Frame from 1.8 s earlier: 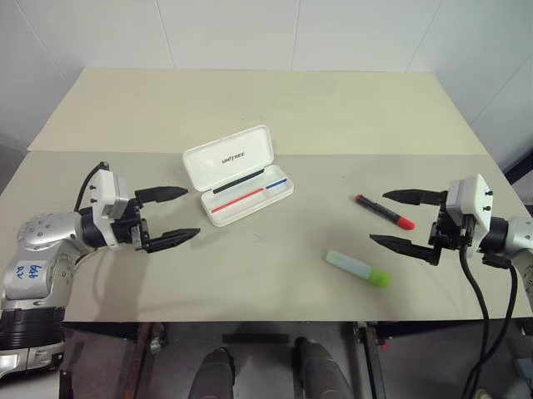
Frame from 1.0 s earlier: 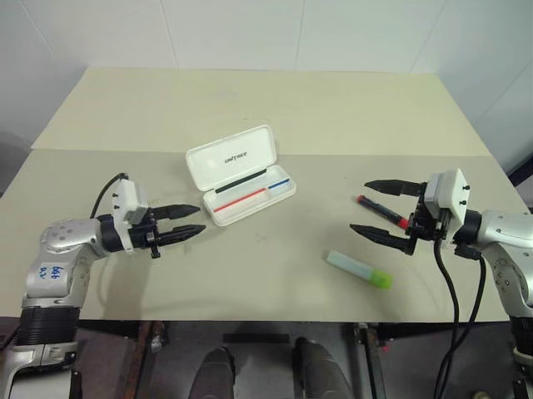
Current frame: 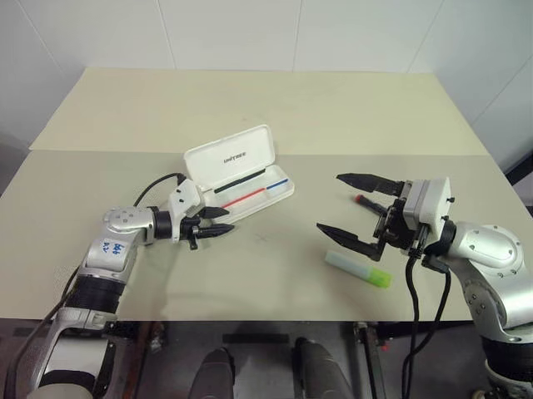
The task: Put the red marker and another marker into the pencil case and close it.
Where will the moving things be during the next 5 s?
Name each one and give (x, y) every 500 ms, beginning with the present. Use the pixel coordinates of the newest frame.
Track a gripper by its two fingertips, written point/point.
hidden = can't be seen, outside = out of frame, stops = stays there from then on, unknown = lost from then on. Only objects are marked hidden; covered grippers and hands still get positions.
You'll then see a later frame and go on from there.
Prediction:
white pencil case: (238, 175) (246, 180) (254, 184) (266, 185) (270, 200) (273, 215) (272, 216) (272, 216) (268, 216) (266, 217) (263, 217)
small purple eraser: (146, 238) (146, 238) (146, 238) (146, 238) hidden hidden hidden hidden hidden hidden (135, 242)
left gripper: (230, 212)/(235, 227) (232, 216)/(237, 228) (235, 220)/(238, 228) (242, 224)/(245, 229) (245, 232)/(246, 246) (248, 241)/(246, 263) (238, 234)/(236, 266) (217, 223)/(215, 268) (207, 216)/(203, 263) (209, 203)/(208, 250) (214, 191)/(214, 239)
right gripper: (336, 176)/(316, 224) (334, 170)/(312, 219) (331, 163)/(308, 213) (328, 159)/(304, 209) (330, 167)/(308, 217) (333, 175)/(312, 224) (345, 199)/(326, 243) (363, 238)/(349, 273) (380, 229)/(364, 259) (389, 205)/(374, 232) (386, 204)/(373, 222)

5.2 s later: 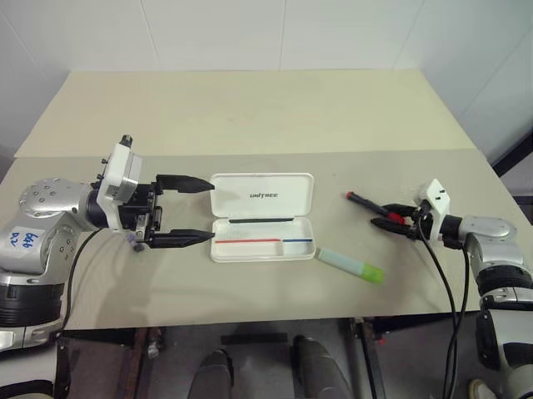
red and black marker: (376, 209) (343, 215) (309, 221) (277, 221) (263, 224) (268, 224) stops
green highlighter: (351, 265) (351, 265) (351, 265) (351, 265) (351, 265) (351, 265) (354, 267) (356, 268) (353, 256) (349, 227) (309, 227)
left gripper: (215, 187)/(215, 235) (211, 191)/(212, 238) (207, 195)/(210, 241) (203, 199)/(207, 244) (207, 201)/(211, 247) (208, 196)/(213, 241) (212, 196)/(216, 241) (216, 196)/(219, 241) (216, 193)/(219, 239) (215, 193)/(218, 239) (208, 199)/(211, 243)
right gripper: (381, 207)/(370, 220) (348, 212)/(339, 225) (315, 216)/(309, 230) (283, 216)/(281, 229) (272, 219)/(269, 232) (258, 189)/(258, 229) (318, 224)/(313, 261) (371, 254)/(358, 285) (367, 255)/(358, 270) (364, 226)/(356, 242) (323, 223)/(318, 240)

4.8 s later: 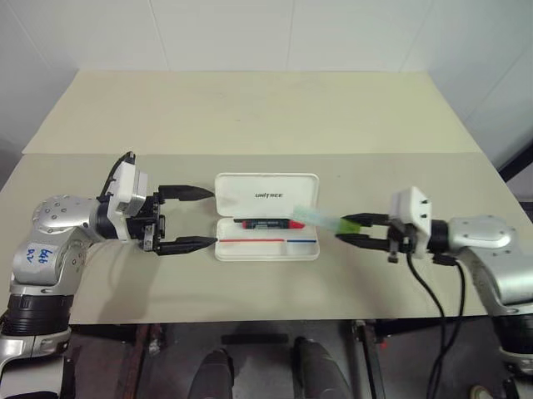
green highlighter: (326, 220) (283, 236) (249, 249) (248, 248) (248, 248) (249, 247) (251, 246) stops
small purple eraser: (137, 240) (137, 240) (137, 240) (137, 240) (137, 240) (141, 238) (143, 237) (139, 235) (156, 212) (208, 198) (251, 220)
left gripper: (215, 195)/(218, 239) (198, 205)/(201, 250) (185, 214)/(188, 258) (163, 204)/(181, 241) (141, 195)/(174, 224) (115, 222)/(157, 227) (113, 238)/(155, 234) (126, 234)/(148, 233) (149, 214)/(160, 213) (202, 198)/(211, 202) (245, 217)/(253, 225)
right gripper: (341, 218)/(335, 235) (297, 230)/(293, 248) (262, 240)/(260, 258) (276, 225)/(273, 255) (290, 209)/(287, 251) (303, 196)/(298, 241) (306, 187)/(300, 232) (306, 182)/(297, 228) (307, 182)/(297, 228) (321, 187)/(309, 230) (344, 188)/(326, 230)

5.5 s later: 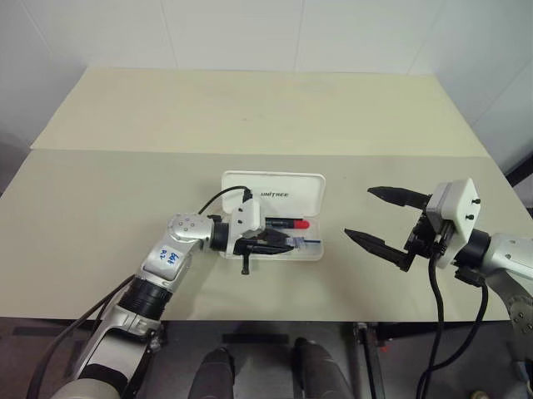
white pencil case: (273, 215) (273, 215) (273, 215) (273, 215) (273, 215) (273, 215) (273, 215) (273, 217) (273, 226) (272, 235) (272, 238)
small purple eraser: (295, 243) (304, 245) (308, 245) (309, 244) (305, 246) (303, 248) (303, 248) (303, 248) (303, 249) hidden hidden
left gripper: (289, 236)/(294, 248) (298, 239)/(303, 251) (303, 239)/(308, 250) (307, 236)/(309, 250) (304, 225)/(307, 251) (249, 199)/(255, 226) (198, 178)/(203, 189) (213, 178)/(215, 182) (236, 186)/(237, 190) (248, 213)/(250, 217) (260, 230)/(260, 234)
right gripper: (367, 190)/(344, 230) (370, 214)/(350, 254) (370, 223)/(351, 263) (370, 220)/(350, 260) (368, 217)/(348, 257) (368, 207)/(348, 246) (361, 194)/(346, 236) (355, 193)/(343, 237) (355, 194)/(341, 237) (356, 192)/(340, 233) (355, 190)/(337, 230)

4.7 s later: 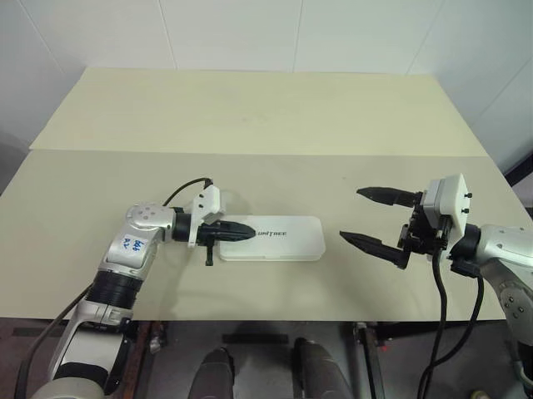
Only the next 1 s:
left gripper: (255, 230)/(256, 234) (263, 230)/(263, 234) (216, 200)/(217, 204)

